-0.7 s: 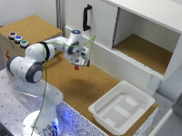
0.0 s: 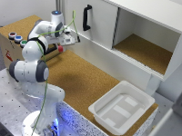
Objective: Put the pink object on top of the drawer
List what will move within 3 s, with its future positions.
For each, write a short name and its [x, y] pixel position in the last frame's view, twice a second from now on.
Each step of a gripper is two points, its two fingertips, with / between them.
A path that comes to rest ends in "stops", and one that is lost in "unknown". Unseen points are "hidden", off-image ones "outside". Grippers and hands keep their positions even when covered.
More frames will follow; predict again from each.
small pink block: [60, 48] [53, 36] hidden hidden hidden hidden hidden
gripper: [63, 45]/[59, 46] [54, 33]/[51, 35] [46, 31]/[44, 33] [40, 31]/[38, 33] [39, 30]/[37, 33] [41, 27]/[35, 32] [42, 27]/[35, 33]

